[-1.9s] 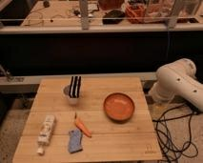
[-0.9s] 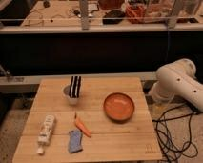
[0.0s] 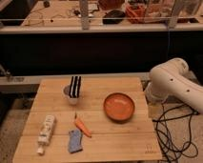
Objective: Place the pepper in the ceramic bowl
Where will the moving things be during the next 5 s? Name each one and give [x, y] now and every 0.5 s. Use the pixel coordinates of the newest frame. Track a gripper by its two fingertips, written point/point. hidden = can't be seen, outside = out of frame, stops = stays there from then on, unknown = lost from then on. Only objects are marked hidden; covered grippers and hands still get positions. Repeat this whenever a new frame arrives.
robot's right gripper: [147, 115]/[141, 93] [141, 114]/[135, 92] [129, 114]/[123, 91] [122, 114]/[115, 91] [117, 114]/[109, 92] [109, 116]/[99, 94] [105, 117]/[94, 97] [104, 119]/[91, 100] [103, 122]/[88, 105] [102, 124]/[86, 109] [100, 126]/[83, 112]

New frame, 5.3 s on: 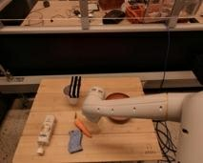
orange pepper: [82, 127] [83, 127] [83, 127] [83, 127] [83, 128] [84, 129] [85, 130] stops
robot's right gripper: [99, 127]/[82, 113] [97, 128]/[80, 117] [96, 129]/[78, 119] [95, 129]/[76, 121] [95, 130]/[75, 123] [95, 131]/[75, 125] [95, 132]/[75, 126] [95, 133]/[75, 127] stops

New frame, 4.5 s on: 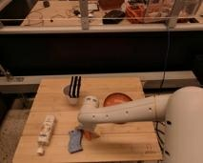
orange pepper: [86, 131] [86, 131] [86, 131] [86, 131] [86, 131] [86, 131] [86, 131] [87, 130] [87, 129] [91, 124] [95, 118]
blue sponge: [75, 141] [75, 141] [75, 141] [75, 141] [75, 141] [75, 141] [75, 141] [70, 141] [61, 139] stops
robot's right gripper: [95, 133]/[75, 128] [95, 134]/[75, 128] [95, 134]/[75, 128] [95, 134]/[76, 128] [95, 134]/[75, 129] [95, 134]/[76, 129] [93, 134]/[78, 129] [92, 133]/[79, 129] [88, 129]/[86, 129] [90, 126]/[88, 126] [94, 121]/[92, 121]

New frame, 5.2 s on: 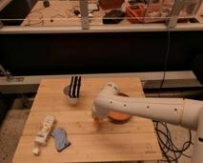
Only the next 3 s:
orange pepper: [97, 115] [101, 111] [105, 107] [109, 105] [113, 103] stops
robot's right gripper: [96, 119]/[94, 118] [100, 114]/[98, 113] [103, 111]/[102, 110] [107, 108]/[105, 107] [109, 106]/[108, 105] [110, 105]/[109, 104] [110, 105]/[109, 104]

